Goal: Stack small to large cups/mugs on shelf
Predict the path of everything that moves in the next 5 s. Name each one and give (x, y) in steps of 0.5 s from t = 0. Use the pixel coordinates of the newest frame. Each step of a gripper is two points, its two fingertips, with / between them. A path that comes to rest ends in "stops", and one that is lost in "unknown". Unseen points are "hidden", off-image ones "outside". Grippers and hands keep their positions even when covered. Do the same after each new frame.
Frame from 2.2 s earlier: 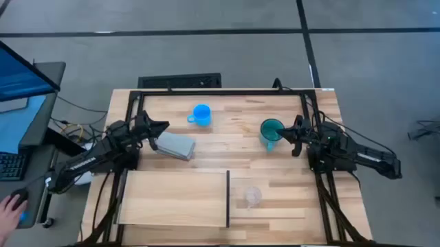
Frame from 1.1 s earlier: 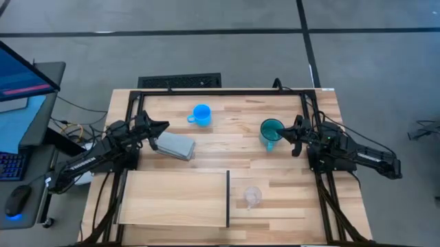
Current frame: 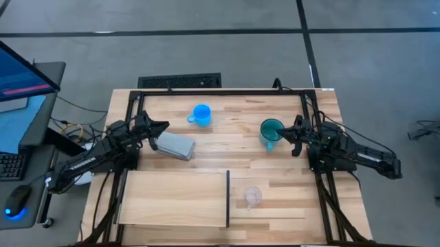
robot's right gripper: (276, 132)/(276, 131) (276, 132)/(276, 131) (276, 132)/(276, 131) (276, 132)/(276, 131) (276, 132)/(276, 131) (276, 132)/(276, 131) (276, 132)/(276, 130) (276, 133)/(276, 128) (284, 123)/(284, 117) (299, 110)/(299, 103) (284, 100)/(285, 93)

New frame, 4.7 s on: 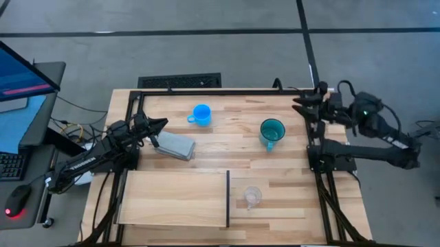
robot's right gripper: (290, 106)/(291, 99) (286, 98)/(286, 90) (289, 103)/(288, 96) (282, 111)/(280, 104) (276, 114)/(275, 106) (268, 127)/(267, 120) (266, 131)/(268, 125) (265, 134)/(269, 129) (262, 136)/(266, 132) stops

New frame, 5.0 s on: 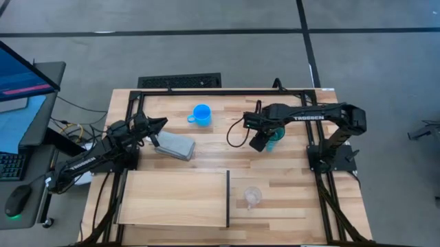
teal mug: (272, 134) (272, 134) (271, 134) (268, 130) (263, 123) (252, 133) (239, 157) (222, 166) (206, 175) (204, 168) (206, 158)
robot's right gripper: (262, 138)/(265, 134) (263, 142)/(265, 138) (262, 142)/(263, 141) (260, 141)/(261, 140) (255, 133)/(256, 131) (248, 139)/(249, 138) (241, 167)/(241, 165) (230, 178)/(230, 177) (212, 187)/(212, 185) (210, 192)/(210, 190) (207, 178)/(208, 176)

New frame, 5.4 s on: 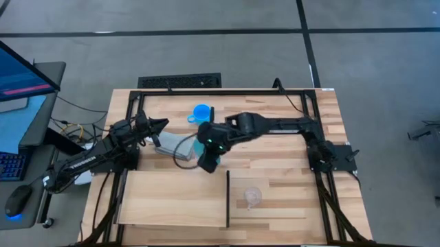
robot's right gripper: (205, 155)/(206, 153) (202, 159)/(203, 158) (202, 164)/(203, 163) (204, 165)/(205, 164) (197, 168)/(200, 164) (195, 168)/(199, 162) (193, 165)/(196, 159) (193, 140)/(194, 138) (215, 122)/(215, 122) (230, 118)/(230, 118) (248, 123)/(248, 123)

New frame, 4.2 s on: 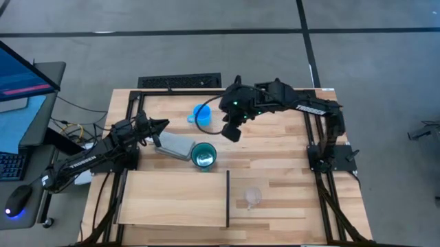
robot's right gripper: (224, 121)/(224, 121) (238, 119)/(238, 119) (254, 126)/(254, 126) (263, 129)/(263, 129) (265, 127)/(265, 127) stops

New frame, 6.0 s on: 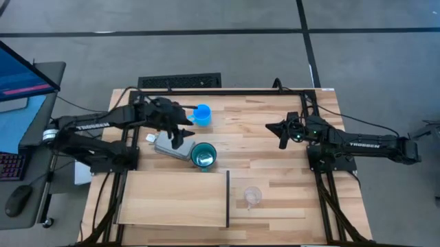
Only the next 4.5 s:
teal mug: (204, 156) (204, 156) (203, 156) (203, 156) (203, 156) (202, 157) (198, 157) (199, 149) (202, 139) (204, 131)
robot's left gripper: (194, 124)/(196, 133) (199, 141)/(200, 149) (200, 143)/(201, 151) (201, 143)/(202, 151) (200, 140)/(201, 148) (199, 144)/(200, 152) (201, 148)/(201, 149) (199, 137)/(199, 138) (202, 123)/(202, 123) (201, 126)/(201, 127)

